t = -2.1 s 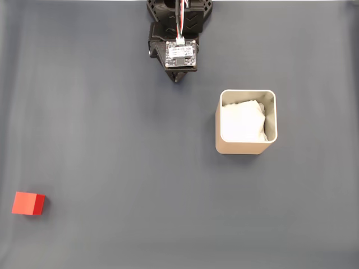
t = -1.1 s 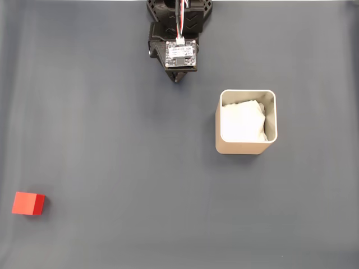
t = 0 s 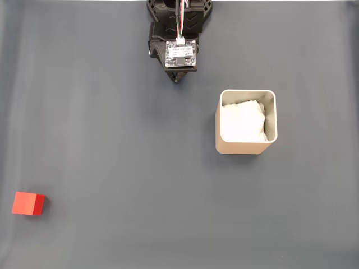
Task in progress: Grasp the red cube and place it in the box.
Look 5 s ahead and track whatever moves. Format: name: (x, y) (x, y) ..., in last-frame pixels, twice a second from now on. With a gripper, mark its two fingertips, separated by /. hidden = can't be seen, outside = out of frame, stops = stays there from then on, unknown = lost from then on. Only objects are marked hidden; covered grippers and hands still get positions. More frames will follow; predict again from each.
black robot gripper: (174, 81)/(177, 82) (174, 81)/(177, 82) (174, 100)/(178, 100) (162, 107)/(166, 108) (126, 119)/(132, 122) (85, 134)/(96, 143) (49, 148)/(74, 168) (14, 161)/(52, 192) (0, 172)/(46, 207) (1, 176)/(47, 211) (6, 177)/(53, 212)

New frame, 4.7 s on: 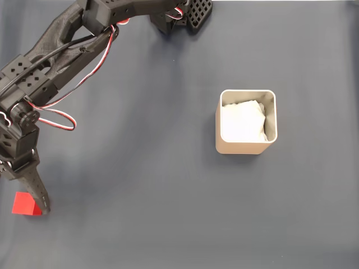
black robot gripper: (1, 177)/(47, 214) (9, 177)/(57, 210) (16, 178)/(65, 208) (17, 181)/(65, 213) (17, 189)/(62, 223) (12, 197)/(59, 231) (9, 199)/(56, 233) (7, 200)/(55, 233) (8, 198)/(55, 232) (9, 197)/(54, 230) (10, 192)/(46, 219)

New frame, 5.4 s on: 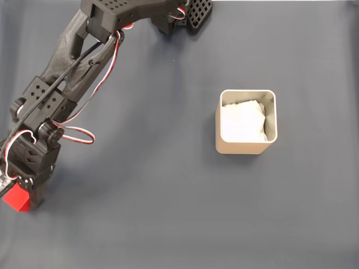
red cube: (19, 198) (27, 192) (40, 179) (66, 163) (99, 149) (139, 138) (179, 128) (211, 117) (233, 108) (245, 106) (251, 107)
black robot gripper: (11, 189)/(34, 208) (18, 184)/(42, 202) (31, 173)/(56, 188) (56, 160)/(83, 171) (89, 149)/(116, 156) (127, 141)/(155, 144) (165, 133)/(194, 131) (196, 124)/(226, 115) (219, 118)/(247, 104) (230, 116)/(257, 101) (236, 116)/(263, 101)

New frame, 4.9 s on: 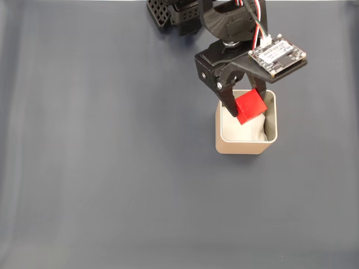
red cube: (250, 106) (253, 109) (250, 116) (244, 124) stops
black robot gripper: (235, 116)/(263, 100) (238, 117)/(267, 104) (240, 119)/(281, 99) (241, 120)/(306, 85) (239, 124)/(292, 95) (214, 130)/(219, 129) (177, 131)/(182, 130) (162, 119)/(166, 120) (163, 107)/(168, 108) (168, 99)/(172, 100) (173, 93)/(176, 94)

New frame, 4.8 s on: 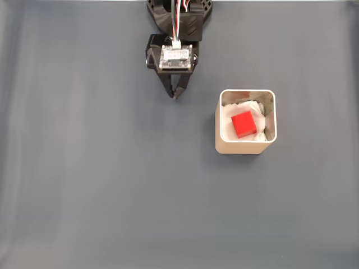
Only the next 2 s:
black robot gripper: (172, 97)/(176, 98) (175, 86)/(178, 88) (175, 81)/(178, 82) stops

